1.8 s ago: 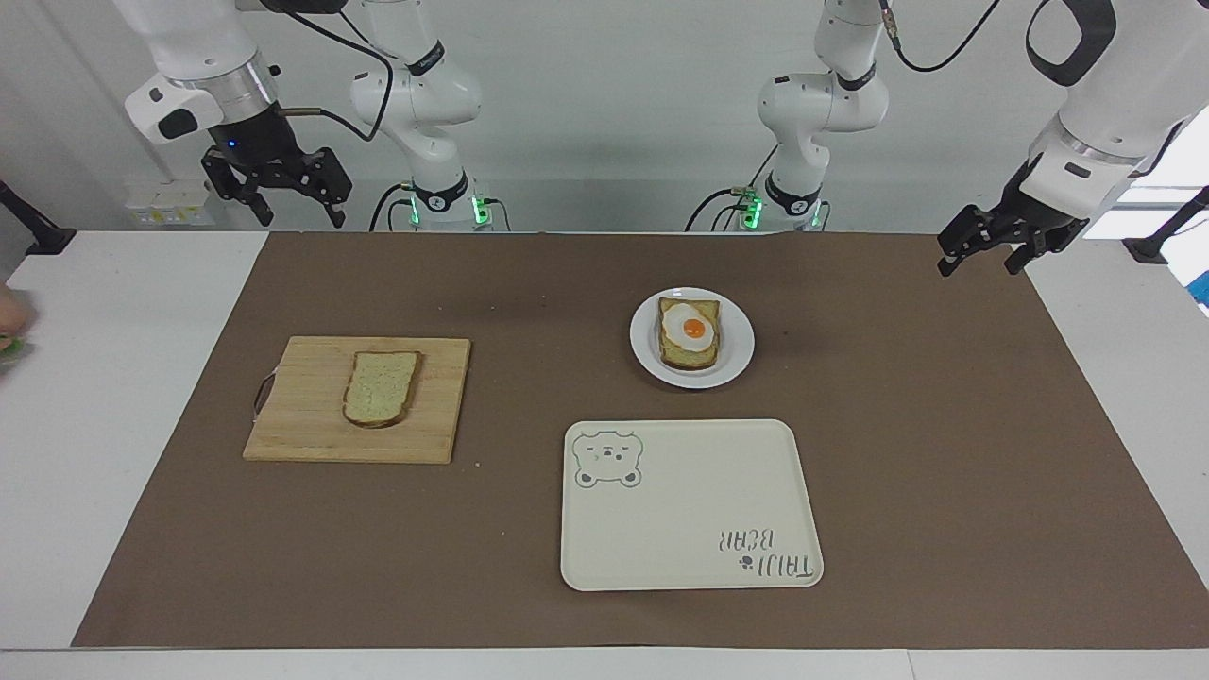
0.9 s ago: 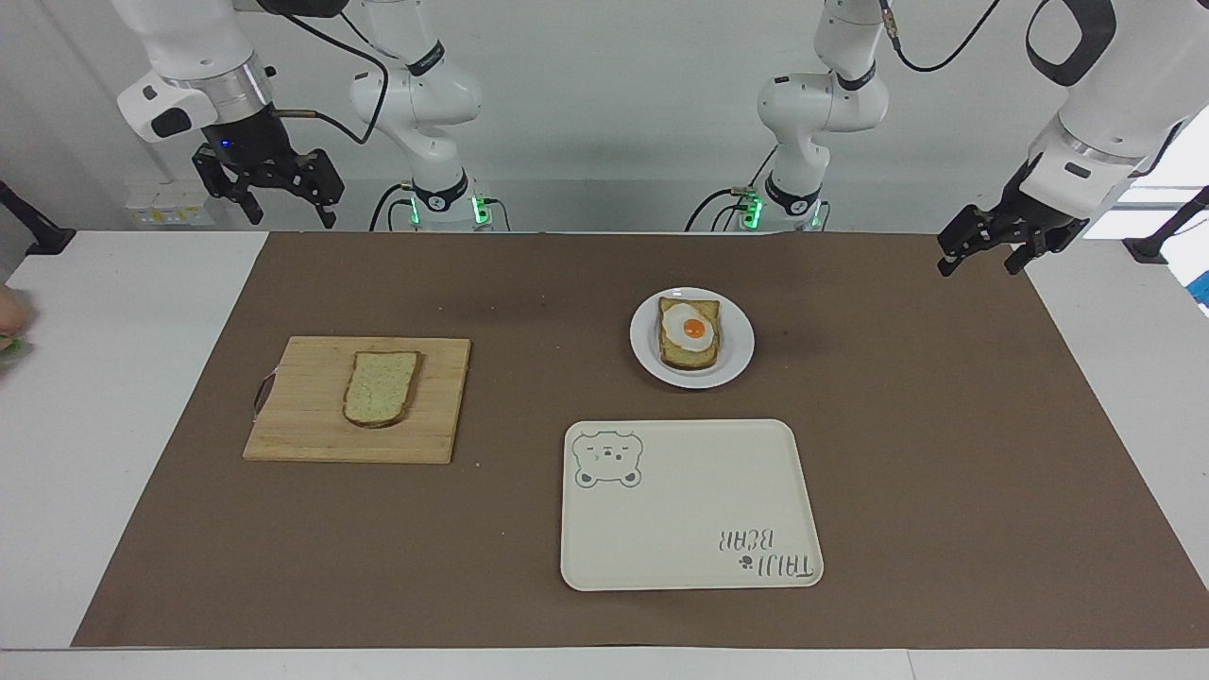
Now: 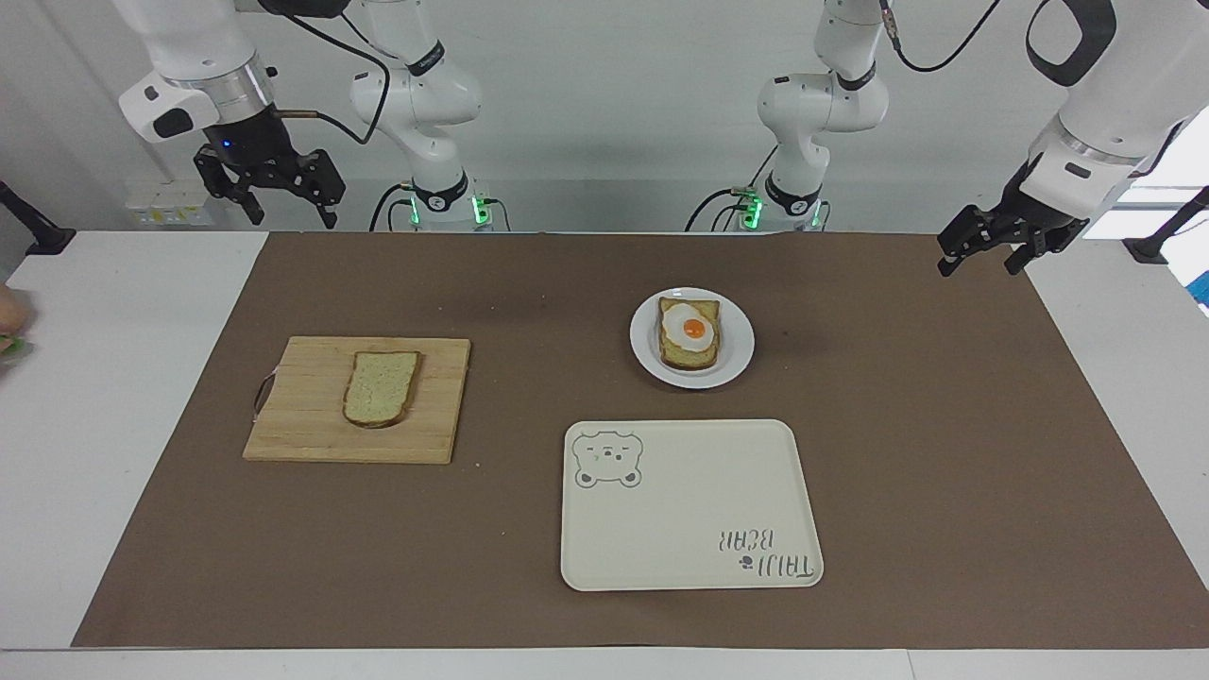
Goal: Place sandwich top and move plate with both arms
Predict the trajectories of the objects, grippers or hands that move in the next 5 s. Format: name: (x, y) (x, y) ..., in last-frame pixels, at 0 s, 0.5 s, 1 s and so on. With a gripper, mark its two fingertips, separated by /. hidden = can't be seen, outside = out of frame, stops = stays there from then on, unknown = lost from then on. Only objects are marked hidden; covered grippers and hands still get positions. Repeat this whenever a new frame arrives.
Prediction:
robot's right gripper: (261, 220)/(329, 224) (258, 220)/(326, 224) (256, 219)/(324, 224) (259, 220)/(327, 225) (255, 223)/(323, 227) (260, 227)/(327, 231) (261, 243)/(328, 247) (280, 313)/(343, 314) (292, 371)/(348, 373) (309, 380)/(362, 377) (326, 384)/(376, 380)

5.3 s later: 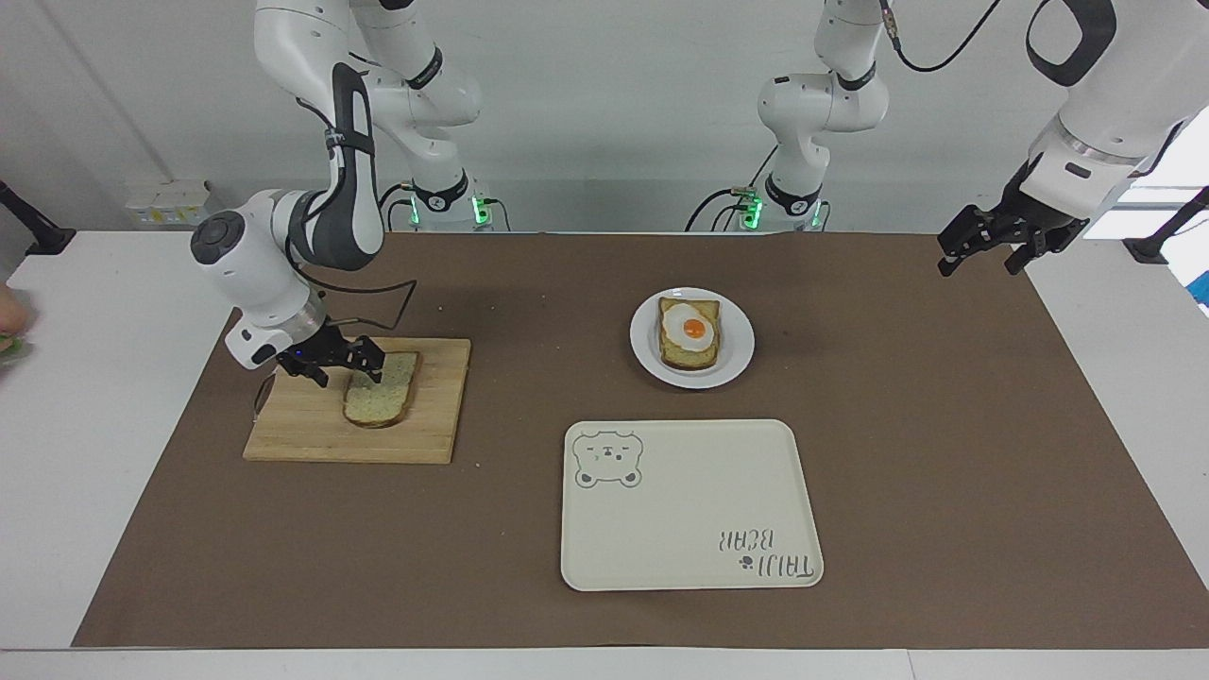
plain bread slice: (382, 387) (382, 387) (382, 387) (382, 387) (383, 387) (387, 386) (419, 368) (477, 368) (598, 359) (652, 352) (677, 335)
robot's right gripper: (337, 384)/(385, 380) (338, 392)/(385, 386) (352, 393)/(376, 390) (356, 392)/(364, 391) (357, 393)/(363, 392) (360, 384)/(367, 383) (394, 371)/(401, 369) (474, 368)/(481, 366) (568, 358)/(575, 357) (629, 354)/(636, 352) (656, 333)/(662, 331)

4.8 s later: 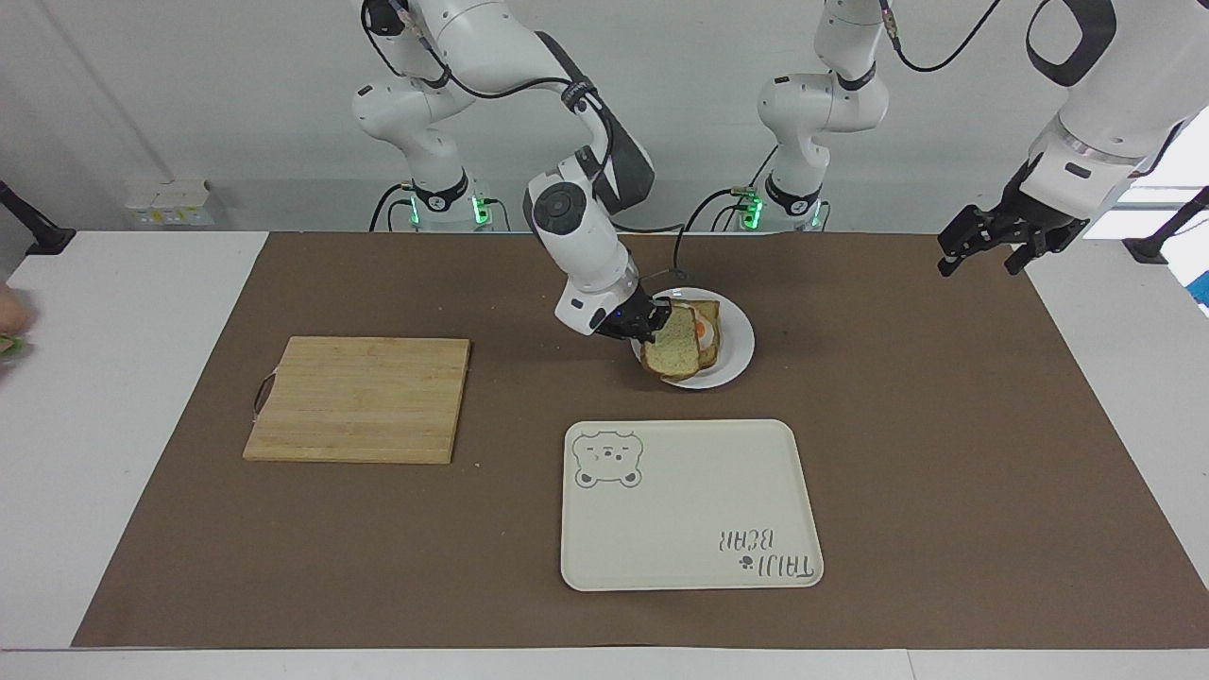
plain bread slice: (671, 342) (686, 327) (690, 323) (686, 329) stops
robot's left gripper: (948, 270)/(1011, 266) (948, 270)/(1011, 266) (948, 270)/(1011, 266) (948, 270)/(1011, 266) (961, 270)/(1023, 264) (966, 270)/(1027, 264) (901, 276)/(964, 277) (842, 302)/(900, 306) (778, 314)/(826, 327) (752, 312)/(787, 333) (744, 321)/(771, 339)
robot's right gripper: (645, 343)/(651, 341) (664, 325)/(670, 323) (667, 320)/(673, 318) (657, 330)/(670, 327) (607, 356)/(656, 346) (516, 374)/(571, 366) (436, 344)/(497, 342) (354, 288)/(420, 289) (290, 240)/(359, 246) (272, 231)/(342, 236) (286, 239)/(355, 242)

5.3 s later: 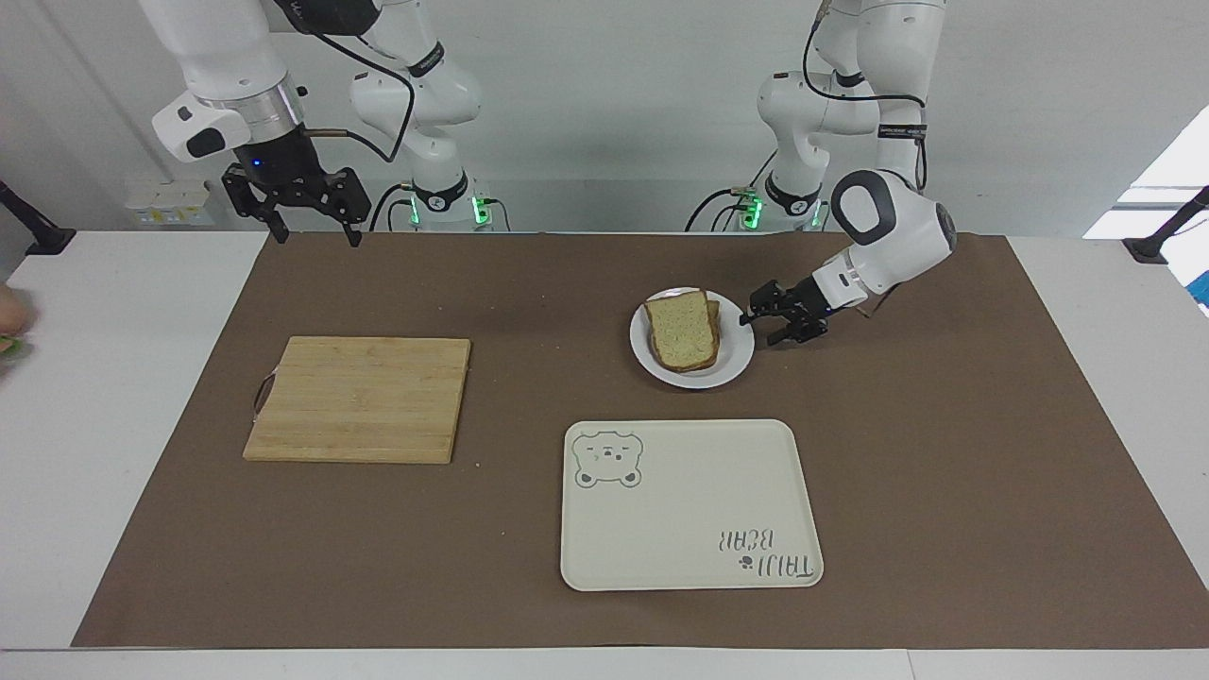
plain bread slice: (680, 329) (680, 329) (672, 327) (672, 325) (684, 333) (684, 370) (683, 416) (682, 463) (682, 477) stops
white round plate: (691, 338) (691, 338) (685, 334) (686, 334) (699, 341) (699, 379) (699, 425) (699, 471) (697, 483) (697, 489) (697, 493)
toast with fried egg: (689, 332) (689, 332) (682, 331) (682, 330) (693, 337) (693, 374) (692, 419) (691, 465) (690, 477) (689, 483) (691, 487)
robot's left gripper: (737, 324)/(760, 339) (729, 329)/(743, 338) (731, 331)/(735, 333) (734, 324)/(735, 326) (751, 334)/(752, 335) (758, 371)/(759, 372) (753, 424)/(754, 425) (759, 461)/(760, 462) (757, 470)/(758, 471) (763, 478)/(769, 482) (805, 453)/(836, 467)

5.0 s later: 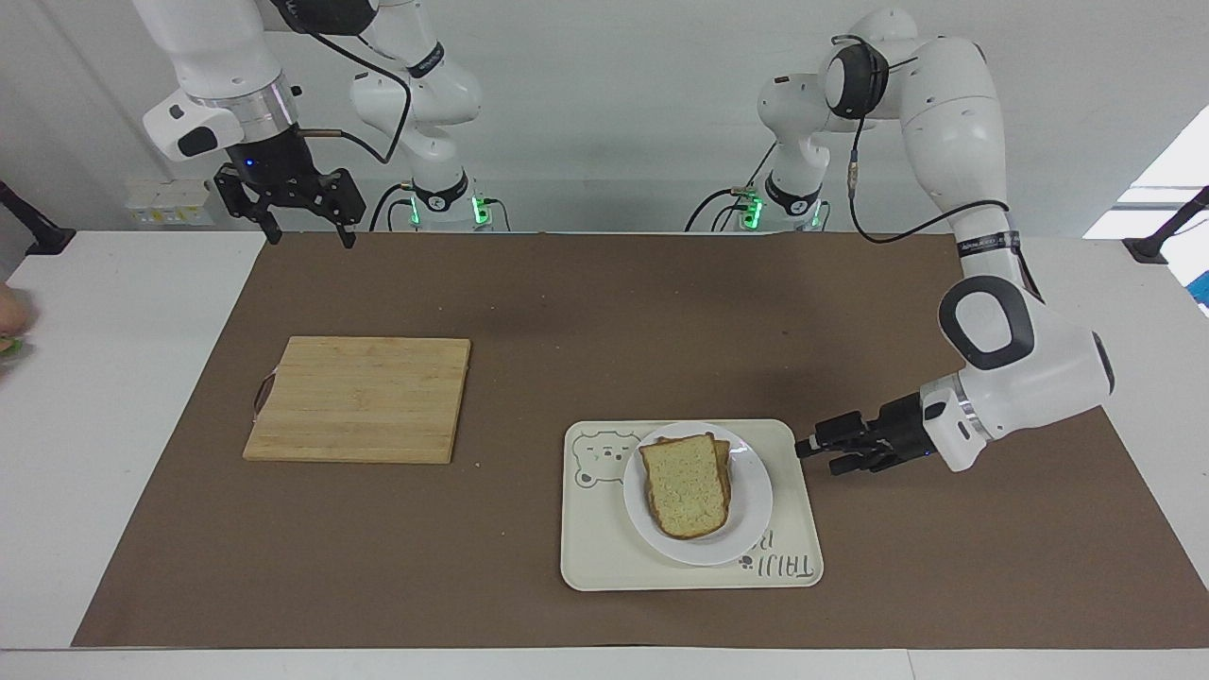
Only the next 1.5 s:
robot's left gripper: (804, 453)/(835, 467) (885, 409)/(946, 421) (922, 324)/(986, 327) (912, 269)/(974, 271)

